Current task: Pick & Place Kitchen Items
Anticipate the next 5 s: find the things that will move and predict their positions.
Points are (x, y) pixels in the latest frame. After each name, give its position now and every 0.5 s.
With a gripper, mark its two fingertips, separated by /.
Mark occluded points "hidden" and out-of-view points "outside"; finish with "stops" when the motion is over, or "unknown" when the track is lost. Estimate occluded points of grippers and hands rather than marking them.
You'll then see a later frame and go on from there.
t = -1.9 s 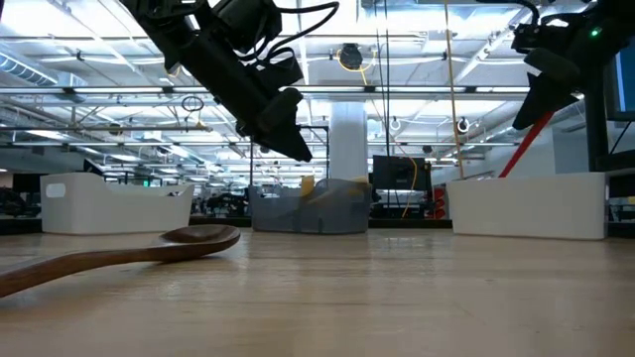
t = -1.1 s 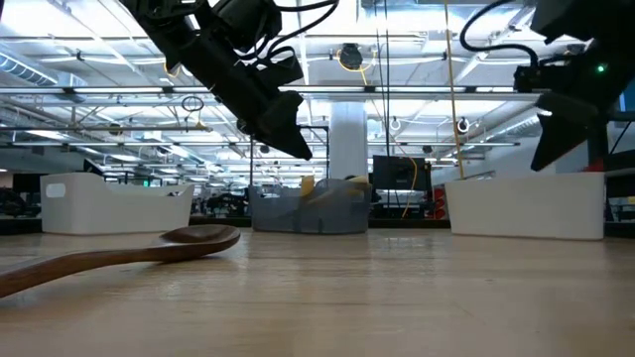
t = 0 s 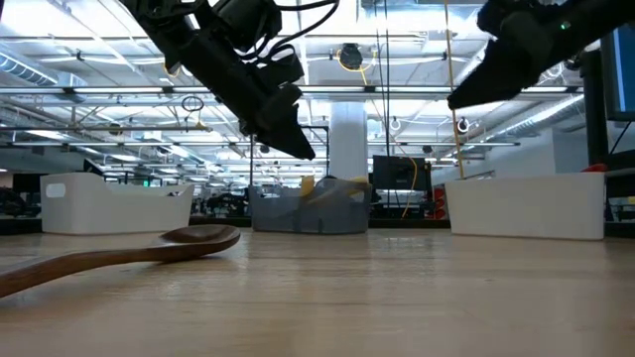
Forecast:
robot's left gripper: (306, 155)/(313, 156) (308, 155)/(314, 155) (309, 155)/(315, 154) (310, 153)/(316, 153) (310, 153)/(316, 153) (310, 153)/(316, 153) (310, 153)/(316, 153) (319, 142)/(326, 140) (273, 142)/(275, 140) (205, 89)/(206, 83) (176, 119)/(179, 110)
robot's right gripper: (451, 98)/(452, 103) (442, 90)/(441, 98) (437, 104)/(436, 110) (436, 116)/(435, 120) (426, 105)/(426, 110) (424, 100)/(424, 106) (423, 100)/(424, 107) (423, 99)/(424, 107) (422, 99)/(423, 105) (419, 78)/(416, 87) (424, 60)/(420, 70)

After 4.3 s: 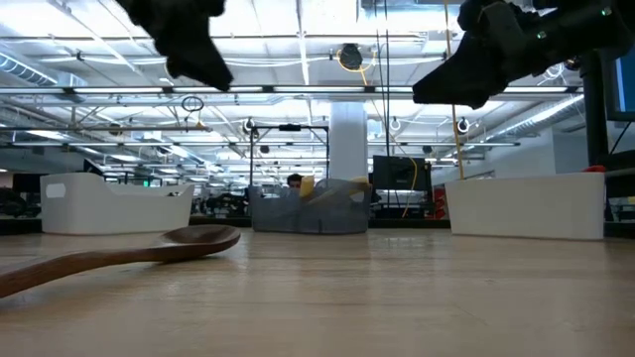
robot's left gripper: (230, 91)/(231, 83) (185, 114)/(186, 108) (129, 132)/(136, 120) outside outside outside outside outside outside outside outside
robot's right gripper: (415, 88)/(416, 96) (425, 64)/(421, 74) (419, 65)/(417, 74) (415, 74)/(415, 79) (414, 67)/(415, 72) (416, 49)/(414, 56) (416, 49)/(414, 55) (416, 48)/(414, 54) (415, 57)/(414, 62) stops

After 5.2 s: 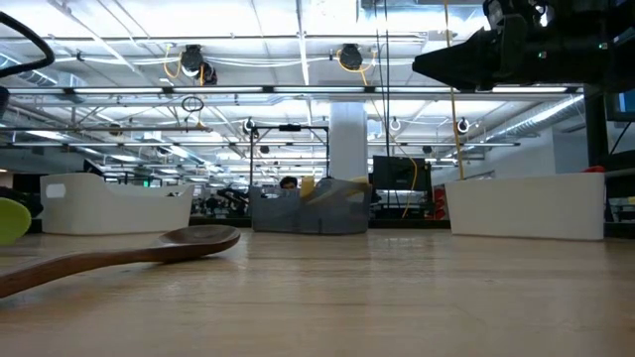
green plastic spoon: (3, 222) (41, 218) (85, 208) (137, 190) (196, 150) (254, 65) (275, 10) (274, 4) (281, 8) (299, 24) (359, 56)
robot's left gripper: outside outside (78, 224)/(77, 225) (150, 203)/(150, 203) (215, 154)/(215, 154) (274, 58)/(274, 58) outside outside outside (290, 9)/(291, 6) (282, 75)/(283, 75)
robot's right gripper: (415, 59)/(414, 64) (415, 58)/(414, 64) (415, 58)/(414, 64) (414, 61)/(412, 68) (405, 70)/(404, 77) (394, 71)/(393, 80) (320, 30)/(322, 43) (263, 13)/(266, 27) (265, 40)/(266, 42) (311, 49)/(311, 51) (380, 69)/(381, 71)

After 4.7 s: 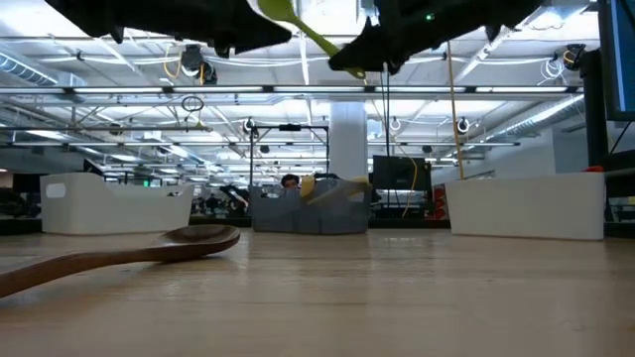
green plastic spoon: (309, 33) (392, 71) (476, 109) (542, 145) (539, 169) (537, 193) stops
robot's left gripper: (289, 35)/(290, 34) (278, 85)/(279, 85) (278, 85)/(280, 84) (278, 86)/(279, 86) (278, 87)/(279, 86) (276, 91)/(277, 90) (275, 93)/(277, 93) (267, 112)/(268, 111) (255, 129)/(256, 129) stops
robot's right gripper: (332, 63)/(333, 65) (434, 88)/(436, 90) (538, 123)/(542, 125) (568, 136)/(573, 136) (563, 165)/(570, 166) (540, 165)/(551, 167) (446, 127)/(453, 133) (438, 118)/(442, 124) (425, 117)/(428, 122) (417, 95)/(415, 104) (410, 71)/(401, 85)

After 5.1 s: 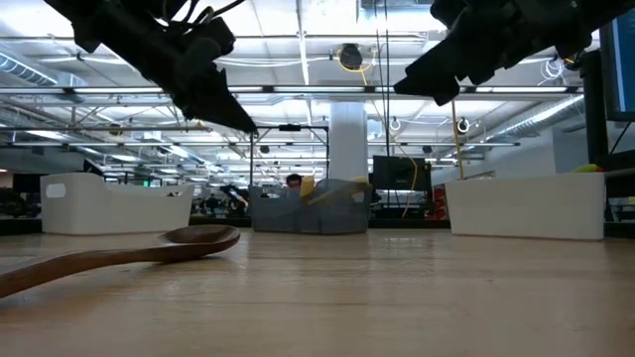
dark wooden spoon: (114, 257) (114, 257) (114, 257) (114, 257) (114, 257) (113, 256) (124, 244) (131, 243) (138, 242) (207, 187) (290, 119)
robot's left gripper: (253, 129)/(254, 127) (245, 116)/(245, 112) (225, 118)/(225, 94) (205, 148)/(214, 130) (147, 219)/(168, 199) (133, 254)/(157, 246) (157, 246)/(173, 250) (185, 242)/(195, 246) (155, 247)/(159, 253) (231, 218)/(232, 218) (310, 99)/(311, 98)
robot's right gripper: (408, 70)/(398, 86) (410, 76)/(394, 93) (398, 75)/(383, 91) (398, 75)/(380, 83) (405, 93)/(386, 96) (405, 94)/(384, 93) (405, 94)/(385, 93) (407, 96)/(386, 96) (407, 96)/(387, 98) (404, 91)/(384, 93) (369, 72)/(361, 84)

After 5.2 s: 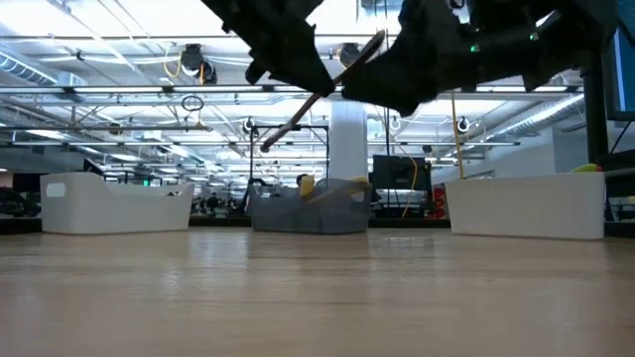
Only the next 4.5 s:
dark wooden spoon: (323, 91) (342, 69) (344, 66) (341, 67) (383, 83) (455, 108) (526, 134) (539, 164) (537, 185) (537, 187)
robot's left gripper: (329, 90)/(330, 89) (348, 67)/(350, 65) (349, 66)/(352, 65) (339, 80)/(341, 79) (323, 103)/(325, 103) (312, 115)/(313, 115) stops
robot's right gripper: (346, 81)/(346, 92) (328, 93)/(337, 104) (326, 92)/(334, 101) (328, 104)/(330, 106) (356, 106)/(358, 107) (429, 110)/(430, 111) (535, 130)/(537, 132) (572, 142)/(575, 144) (558, 150)/(567, 154) (471, 112)/(476, 118)

